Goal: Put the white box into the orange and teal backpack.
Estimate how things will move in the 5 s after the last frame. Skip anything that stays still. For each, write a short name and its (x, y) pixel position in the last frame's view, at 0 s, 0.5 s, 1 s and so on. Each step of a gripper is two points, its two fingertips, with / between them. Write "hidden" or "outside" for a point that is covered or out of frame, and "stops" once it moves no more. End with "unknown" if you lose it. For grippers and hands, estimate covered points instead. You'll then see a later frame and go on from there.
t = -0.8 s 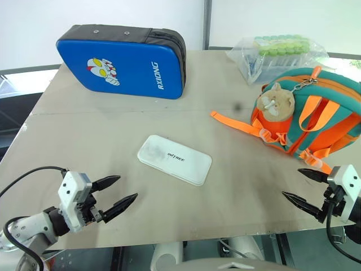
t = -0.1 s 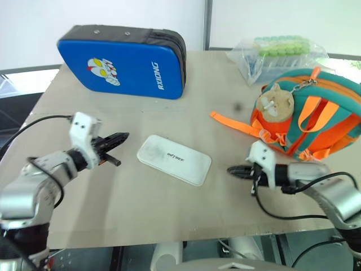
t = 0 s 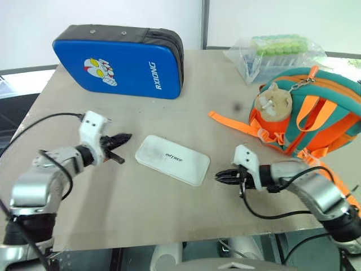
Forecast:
white flat plastic box: (174, 160) (184, 161) (191, 163) (191, 163) (182, 159) (182, 152) (187, 141) (191, 120) (163, 91) (165, 93) (190, 100)
orange and teal backpack: (310, 112) (310, 112) (310, 112) (310, 112) (310, 112) (310, 112) (311, 113) (309, 108) (274, 106) (255, 114) (256, 117)
tan plush animal zipper charm: (276, 104) (276, 104) (276, 104) (276, 104) (276, 104) (276, 104) (277, 104) (271, 91) (233, 96) (220, 119) (224, 125)
left gripper: (130, 134)/(132, 135) (136, 150)/(138, 151) (140, 164)/(143, 165) (156, 173)/(159, 172) (170, 163)/(174, 160) (172, 157)/(175, 154) (177, 148)/(180, 146) (181, 129)/(185, 126) (159, 103)/(162, 100) (157, 105)/(161, 107) (179, 107)/(182, 114)
right gripper: (215, 174)/(214, 179) (231, 161)/(230, 165) (242, 150)/(241, 154) (229, 156)/(228, 160) (215, 152)/(214, 156) (275, 150)/(258, 163) (291, 137)/(279, 142) (279, 116)/(274, 114) (245, 120)/(242, 119) (239, 138)/(235, 138) (245, 144)/(241, 145)

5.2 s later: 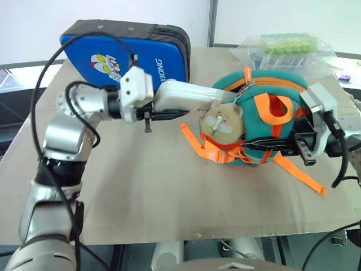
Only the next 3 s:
orange and teal backpack: (256, 116) (251, 112) (251, 107) (249, 105) (242, 102) (241, 100) (247, 105)
tan plush animal zipper charm: (222, 123) (211, 121) (213, 107) (205, 101) (179, 105) (179, 134) (178, 125)
left gripper: (187, 102)/(190, 112) (230, 100)/(233, 109) (193, 111)/(196, 118) (200, 100)/(203, 103) (168, 103)/(171, 105) (170, 134)/(174, 137) (166, 126)/(180, 137)
right gripper: (244, 144)/(240, 145) (232, 135)/(228, 135) (232, 126)/(228, 125) (240, 118)/(236, 117) (254, 98)/(251, 97) (260, 91)/(253, 93) (258, 116)/(236, 134)

